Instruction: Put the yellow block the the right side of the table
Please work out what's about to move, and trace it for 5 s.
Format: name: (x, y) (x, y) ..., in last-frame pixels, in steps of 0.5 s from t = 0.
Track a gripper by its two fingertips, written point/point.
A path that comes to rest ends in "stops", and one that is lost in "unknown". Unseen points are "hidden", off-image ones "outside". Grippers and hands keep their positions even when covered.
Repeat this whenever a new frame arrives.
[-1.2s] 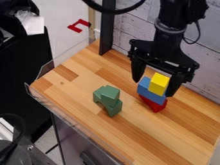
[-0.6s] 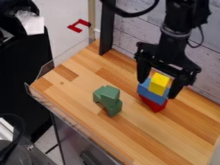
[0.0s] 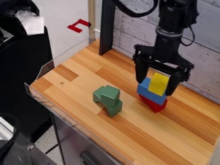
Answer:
yellow cube: (159, 84) (159, 84) (159, 85) (159, 85) (163, 96) (167, 111) (173, 124) (179, 133) (178, 135) stops
black robot gripper: (140, 82)/(168, 95) (143, 85)/(171, 96) (147, 85)/(169, 94) (148, 86)/(167, 93) (151, 97)/(171, 105) (156, 111)/(176, 120) (161, 124)/(181, 134) (166, 134)/(187, 144) (162, 135)/(186, 148) (163, 125)/(192, 139) (154, 115)/(186, 130)

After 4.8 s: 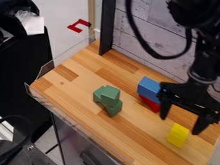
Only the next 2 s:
black robot gripper: (163, 119)/(195, 134) (142, 109)/(174, 123) (131, 100)/(161, 112) stops

